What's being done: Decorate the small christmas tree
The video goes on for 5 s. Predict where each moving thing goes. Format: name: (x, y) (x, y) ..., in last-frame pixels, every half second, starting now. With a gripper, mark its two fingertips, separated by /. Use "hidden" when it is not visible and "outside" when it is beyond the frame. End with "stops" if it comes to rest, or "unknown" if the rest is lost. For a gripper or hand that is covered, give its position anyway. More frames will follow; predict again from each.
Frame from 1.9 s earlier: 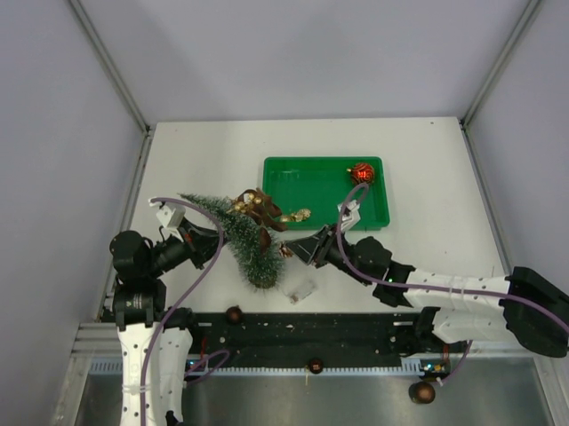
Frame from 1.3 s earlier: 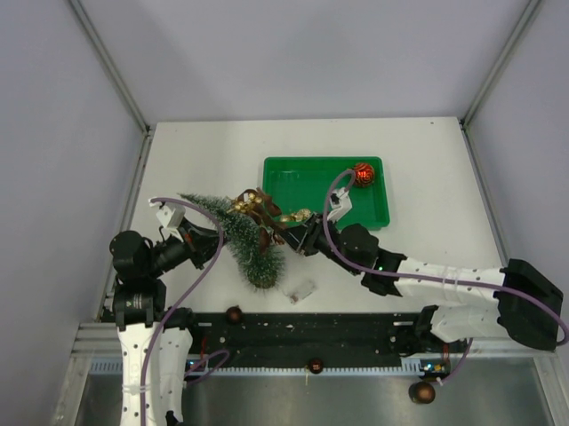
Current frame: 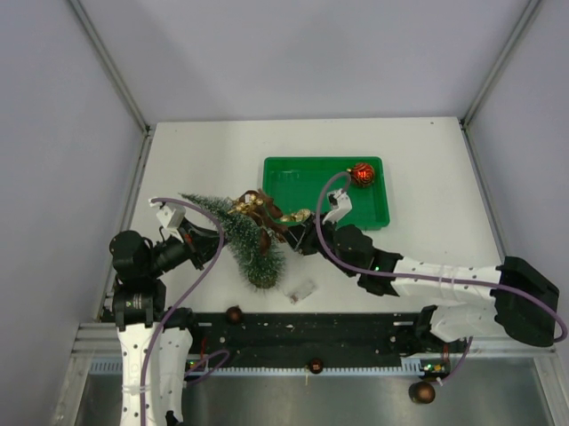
pine cone: (279, 235) (285, 248) (290, 255) (292, 253) (290, 251) (287, 248) (284, 249) (278, 251) (270, 253) (266, 255) (268, 258)
robot's right gripper: (280, 228)/(286, 228) (282, 245)/(288, 244) (290, 248)/(296, 247) (293, 247)/(299, 246) (289, 244)/(296, 243) (289, 241)/(295, 240) (284, 242)/(290, 240) (279, 250)/(285, 249) (269, 248)/(274, 247) (263, 245)/(269, 244) (261, 253)/(267, 251)

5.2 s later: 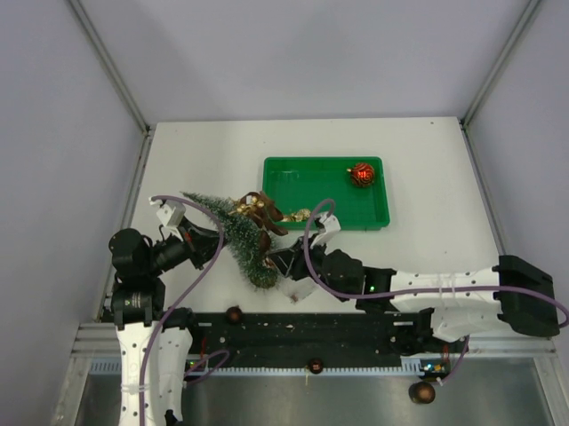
pine cone: (269, 260) (274, 256) (276, 248) (279, 237) (290, 243) (292, 237) (288, 233) (284, 228) stops
brown ribbon with gold berries: (259, 212) (261, 214) (258, 206) (253, 200) (252, 197) (254, 200) (256, 202) stops
robot's right gripper: (270, 252)/(276, 251) (276, 248)/(282, 247) (279, 241)/(285, 240) (282, 229)/(287, 230) (292, 235)/(297, 236) (295, 230)/(300, 230) (291, 222)/(296, 221) (286, 221)/(291, 220) (289, 216)/(294, 216) (284, 220)/(289, 219) (286, 220)/(290, 219)

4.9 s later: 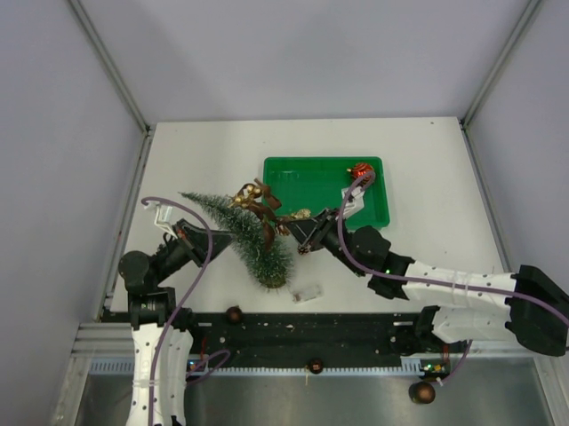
pine cone: (284, 227) (289, 238) (290, 242) (287, 244) (287, 251) (292, 272) (294, 282) stops
robot's right gripper: (285, 220)/(290, 219) (291, 229)/(296, 229) (292, 234)/(297, 234) (286, 237)/(291, 237) (283, 238)/(293, 237) (292, 234)/(303, 234) (339, 155)/(366, 165) (347, 172)/(374, 179) (354, 176)/(379, 183) (355, 179)/(376, 185) (334, 162)/(357, 160)

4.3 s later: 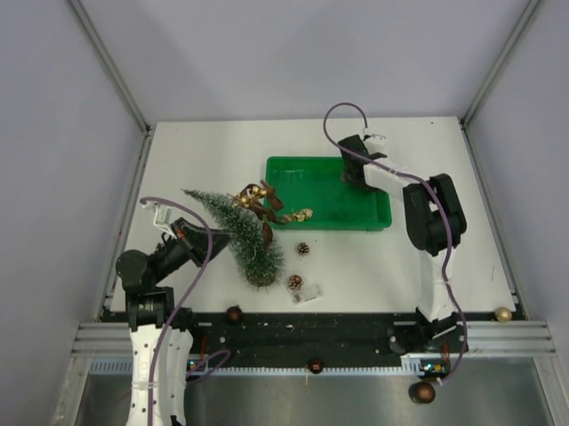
small frosted christmas tree: (244, 234) (244, 235) (244, 235) (248, 237) (255, 242) (261, 248) stops
red bauble with gold swirls: hidden hidden (305, 123) (274, 126) (235, 135) (225, 163) (227, 160) (225, 161) (224, 168) (228, 170) (234, 168)
brown ribbon with gold berries: (260, 204) (260, 204) (260, 204) (266, 210) (278, 225) (286, 236) stops
robot's left gripper: (235, 232)/(235, 232) (234, 232)/(235, 233) (235, 233)/(235, 233) (237, 232)/(237, 232) (247, 243)/(247, 243) (252, 248)/(252, 248) stops
robot's right gripper: (354, 180)/(374, 186) (343, 168)/(366, 171) (319, 142)/(342, 128) (257, 148)/(279, 122) (231, 160)/(248, 131) (222, 183)/(230, 152) (226, 176)/(235, 143) (225, 178)/(234, 144) (223, 185)/(230, 151) (228, 192)/(234, 158) (232, 185)/(240, 151)

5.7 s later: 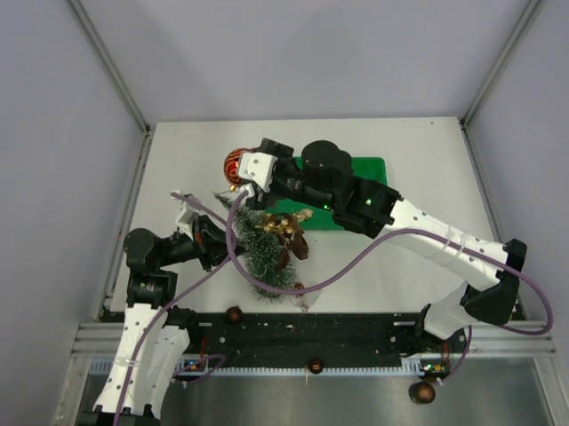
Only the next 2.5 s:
red bauble with gold swirls: (241, 167) (225, 195) (220, 204) (216, 206) (211, 208) (210, 208)
robot's right gripper: (242, 185)/(250, 152) (245, 187)/(256, 147) (249, 178)/(263, 138) (281, 136)/(314, 108) (331, 187)/(361, 184) (342, 203)/(373, 204)

